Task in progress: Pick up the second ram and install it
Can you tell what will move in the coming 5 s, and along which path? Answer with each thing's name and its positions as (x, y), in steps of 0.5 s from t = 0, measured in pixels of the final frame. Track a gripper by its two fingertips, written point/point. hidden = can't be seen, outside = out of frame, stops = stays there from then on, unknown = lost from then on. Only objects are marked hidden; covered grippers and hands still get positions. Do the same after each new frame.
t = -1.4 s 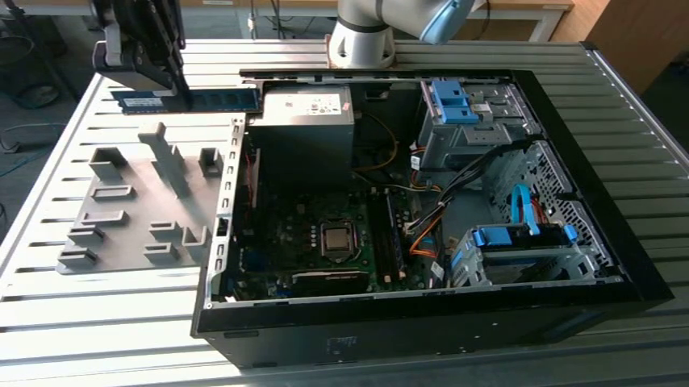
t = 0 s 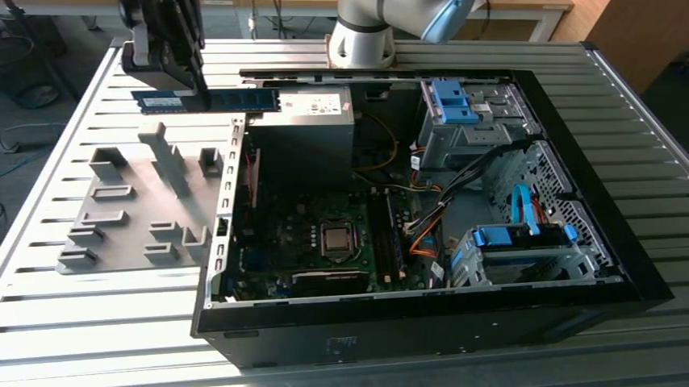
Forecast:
blue RAM stick: (206, 101) (219, 101) (232, 101) (248, 101) (269, 101) (292, 101) (317, 101) (345, 101) (371, 101) (390, 101) (398, 101)
gripper: (200, 109)/(200, 112) (209, 109)/(208, 112) (221, 109)/(220, 112) (240, 109)/(239, 112) (259, 109)/(258, 112) (280, 109)/(280, 112) (303, 109)/(303, 112) (334, 109)/(334, 112) (358, 109)/(358, 112) (377, 109)/(378, 112) (387, 109)/(387, 112)

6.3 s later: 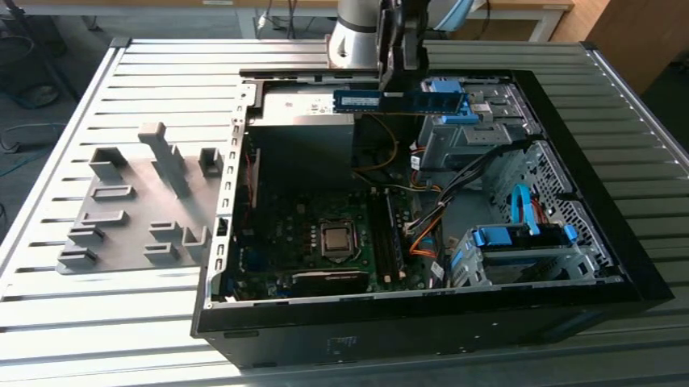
blue RAM stick: (399, 102) (400, 103) (401, 105) (401, 106) (401, 107) (400, 111) (399, 116) (397, 124) (395, 133) (393, 139) (393, 144)
gripper: (388, 109)/(388, 112) (388, 110)/(388, 113) (388, 111)/(388, 114) (388, 112)/(388, 115) (389, 112)/(388, 115) (389, 114)/(387, 117) (388, 120)/(386, 122) (387, 125)/(385, 128) (386, 132)/(383, 134) (385, 136)/(382, 138) (385, 139)/(382, 140)

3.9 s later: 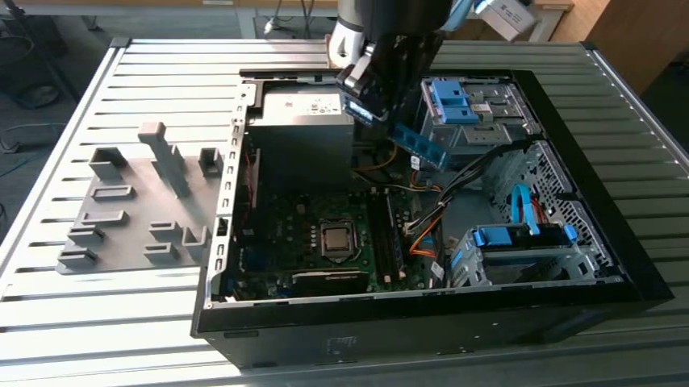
blue RAM stick: (395, 132) (394, 138) (393, 144) (392, 148) (392, 152) (391, 156) (388, 161) (385, 167) (383, 174) (383, 180) (384, 185)
gripper: (386, 132)/(383, 134) (385, 135)/(383, 137) (385, 138)/(382, 140) (384, 141)/(381, 142) (384, 144)/(380, 145) (383, 147)/(380, 148) (382, 150)/(379, 151) (381, 154)/(378, 154) (380, 158)/(377, 158) (380, 163)/(376, 163) (381, 167)/(378, 167)

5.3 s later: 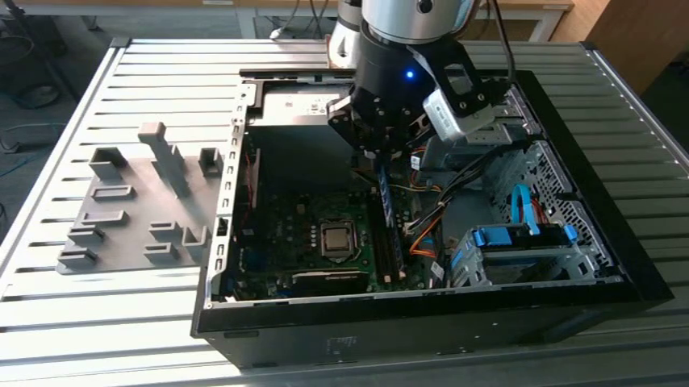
blue RAM stick: (384, 188) (386, 191) (387, 194) (388, 197) (390, 200) (389, 204) (389, 208) (389, 212) (389, 215) stops
gripper: (381, 170)/(378, 170) (383, 173)/(380, 173) (387, 175)/(384, 175) (390, 179)/(387, 179) (389, 184)/(386, 184) (388, 189)/(385, 189) (388, 194)/(384, 194) (387, 198)/(383, 198) (386, 202)/(383, 202) stops

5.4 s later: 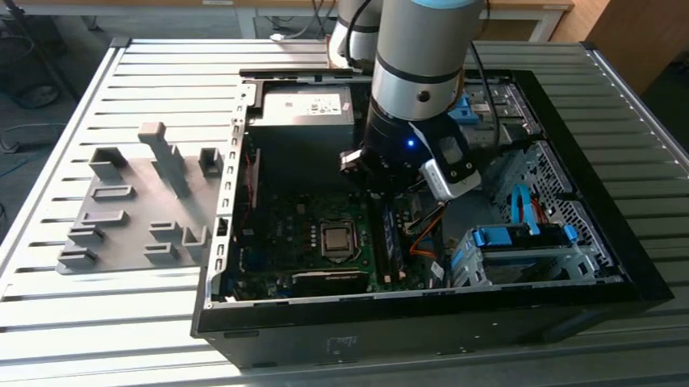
blue RAM stick: (389, 220) (388, 223) (387, 226) (386, 228) (386, 230) (386, 232) stops
gripper: (385, 207)/(382, 207) (385, 210)/(382, 210) (384, 214)/(381, 214) (382, 218)/(379, 218) (383, 218)/(380, 218) (384, 219)/(381, 219) stops

